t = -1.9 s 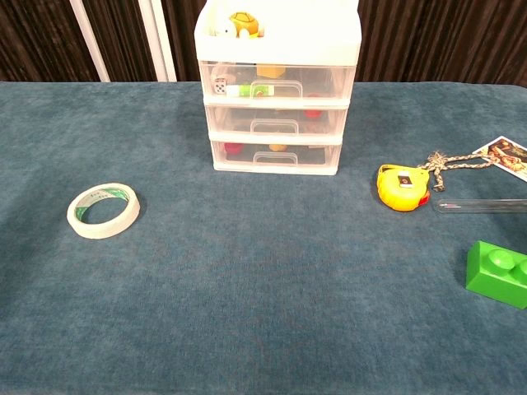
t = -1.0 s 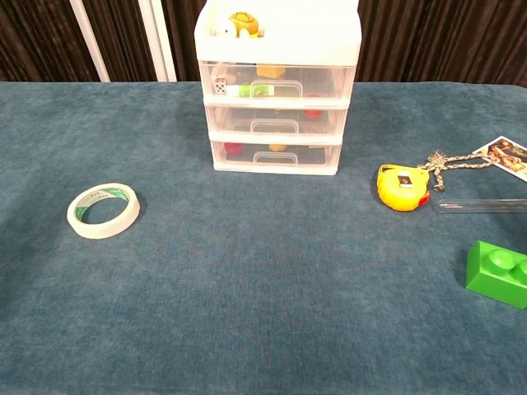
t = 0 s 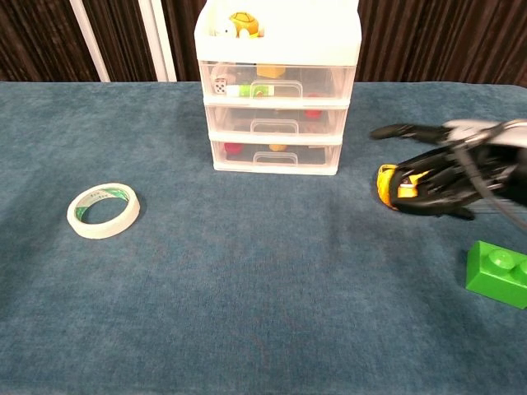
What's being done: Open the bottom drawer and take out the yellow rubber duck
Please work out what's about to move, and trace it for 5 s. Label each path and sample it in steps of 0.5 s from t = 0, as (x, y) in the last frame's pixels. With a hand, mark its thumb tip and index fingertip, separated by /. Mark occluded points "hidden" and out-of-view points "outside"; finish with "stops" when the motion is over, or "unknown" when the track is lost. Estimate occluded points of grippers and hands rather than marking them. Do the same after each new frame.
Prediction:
yellow rubber duck: (278, 144) (278, 144) (278, 144) (278, 144) (278, 144) (278, 144) (278, 144) (278, 144) (276, 144) (272, 147) (270, 152)
black and silver robot hand: (394, 203)/(372, 134) (293, 206)/(289, 153) (268, 199)/(273, 161) (258, 199)/(269, 169) (255, 194)/(267, 166) (252, 192)/(264, 164) (249, 190)/(261, 163) (245, 190)/(258, 164) (241, 191)/(254, 163) (240, 196)/(250, 168) (240, 204)/(245, 174)

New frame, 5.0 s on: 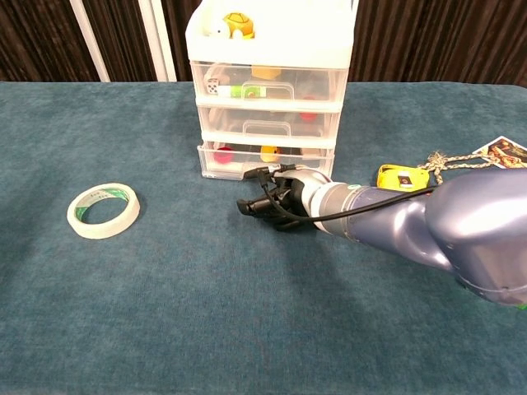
clear plastic drawer: (268, 156) (266, 162) (266, 162) (266, 162) (266, 162) (265, 169) (264, 178) (262, 188) (262, 193) stops
yellow rubber duck: (270, 152) (268, 159) (268, 159) (268, 159) (268, 159) (267, 165) (265, 174) (265, 186) (264, 192) stops
black and silver robot hand: (240, 204)/(245, 174) (240, 219)/(238, 192) (253, 204)/(247, 172) (264, 192)/(258, 156) (273, 190)/(266, 155) (270, 197)/(260, 169) (270, 204)/(258, 181) (274, 215)/(258, 193) (274, 202)/(254, 181) (274, 173)/(257, 146) (276, 167)/(256, 137)

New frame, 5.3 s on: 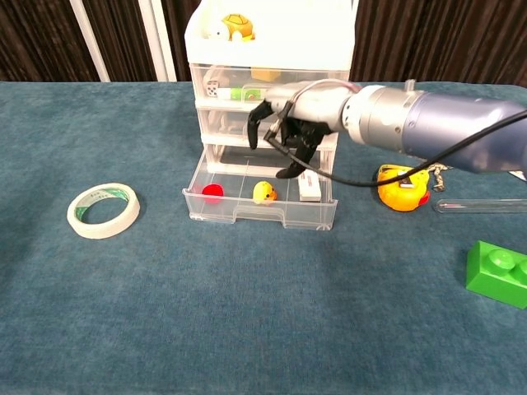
yellow rubber duck: (264, 193) (264, 193) (264, 193) (264, 193) (264, 193) (262, 193) (261, 192) (264, 168) (315, 182) (373, 209) (366, 226)
black and silver robot hand: (278, 175)/(254, 146) (276, 197)/(242, 169) (284, 195)/(247, 169) (282, 198)/(248, 180) (277, 199)/(251, 186) (275, 199)/(251, 188) (274, 198)/(251, 187) (276, 178)/(253, 161) (328, 193)/(305, 175) (388, 221)/(363, 203) (396, 233)/(352, 207)

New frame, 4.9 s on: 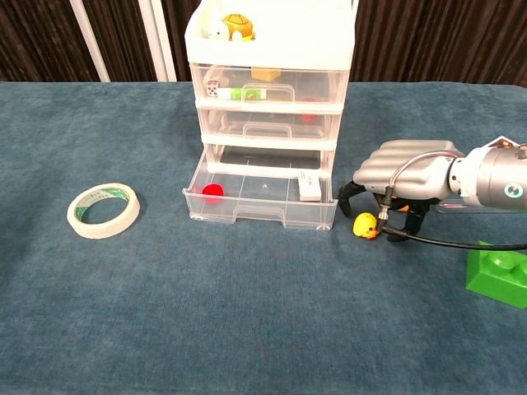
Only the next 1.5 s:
black and silver robot hand: (390, 238)/(348, 214) (433, 202)/(377, 164) outside outside

